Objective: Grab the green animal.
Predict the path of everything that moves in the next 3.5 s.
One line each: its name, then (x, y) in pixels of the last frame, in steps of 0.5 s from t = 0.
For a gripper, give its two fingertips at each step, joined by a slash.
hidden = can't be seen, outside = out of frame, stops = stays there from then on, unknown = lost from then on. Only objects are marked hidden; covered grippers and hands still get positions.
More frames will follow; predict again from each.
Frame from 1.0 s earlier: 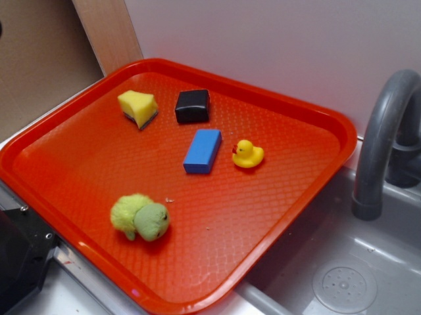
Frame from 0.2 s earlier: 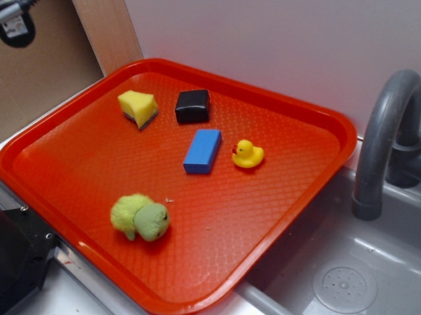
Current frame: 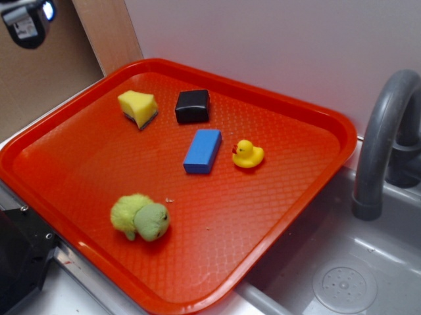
green plush turtle: (140, 217) (140, 217) (140, 217) (140, 217) (140, 217) (140, 217) (141, 219) (132, 171)
black robot gripper: (32, 45)/(49, 20) (25, 117)/(65, 89) (33, 123)/(78, 103) (65, 164)/(112, 144) (95, 209)/(138, 187) (120, 227)/(160, 200) (128, 232)/(151, 210) (118, 187)/(139, 161)

